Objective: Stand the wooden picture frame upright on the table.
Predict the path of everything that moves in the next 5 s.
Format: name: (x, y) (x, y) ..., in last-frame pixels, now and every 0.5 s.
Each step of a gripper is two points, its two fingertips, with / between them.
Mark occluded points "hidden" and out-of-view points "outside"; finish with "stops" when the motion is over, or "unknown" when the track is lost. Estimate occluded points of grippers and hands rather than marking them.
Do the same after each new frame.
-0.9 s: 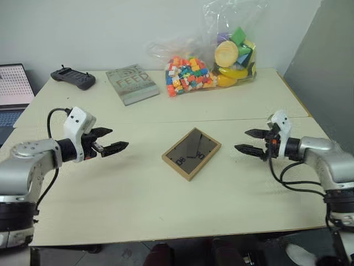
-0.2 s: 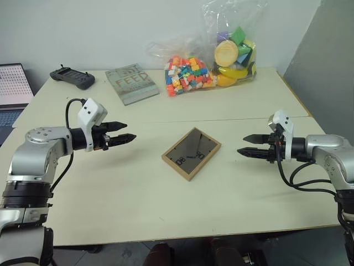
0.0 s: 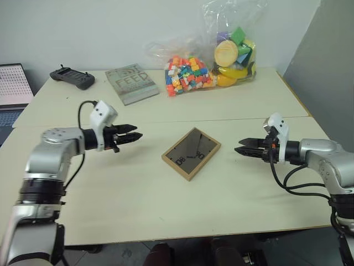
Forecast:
wooden picture frame: (191, 154) (190, 154) (190, 159) (184, 176) (182, 180) (180, 181) (174, 180) (174, 165) (177, 130) (180, 122) (181, 129)
left gripper: (143, 135)/(137, 127) (167, 144)/(164, 144) (172, 164)/(170, 164) (162, 184)/(159, 183) (162, 192)/(159, 193) (175, 195)/(172, 198) (183, 194)/(180, 199) (179, 180)/(177, 184) (180, 150)/(177, 154) (182, 144)/(179, 148) (180, 148)/(177, 152)
right gripper: (234, 149)/(238, 142) (217, 151)/(220, 149) (206, 151)/(207, 149) (200, 164)/(202, 162) (202, 168)/(204, 167) (199, 172)/(200, 171) (193, 176)/(195, 174) (205, 158)/(207, 156) (187, 124)/(190, 118) (173, 126)/(176, 111) (196, 130)/(202, 108)

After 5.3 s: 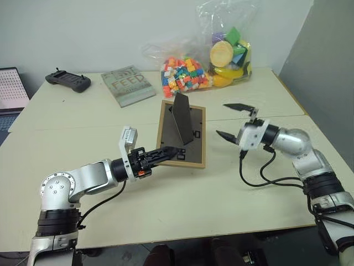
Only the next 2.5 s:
wooden picture frame: (181, 134) (185, 127) (187, 119) (181, 111) (179, 121) (178, 129)
left gripper: (179, 150)/(175, 155) (173, 153)/(165, 155) (164, 156)/(151, 155) (164, 154)/(143, 145) (161, 156)/(140, 147) (154, 156)/(134, 146)
right gripper: (216, 131)/(223, 105) (202, 130)/(206, 113) (195, 129)/(199, 120) (181, 130)/(187, 125) (184, 145)/(191, 135) (197, 158)/(206, 144)

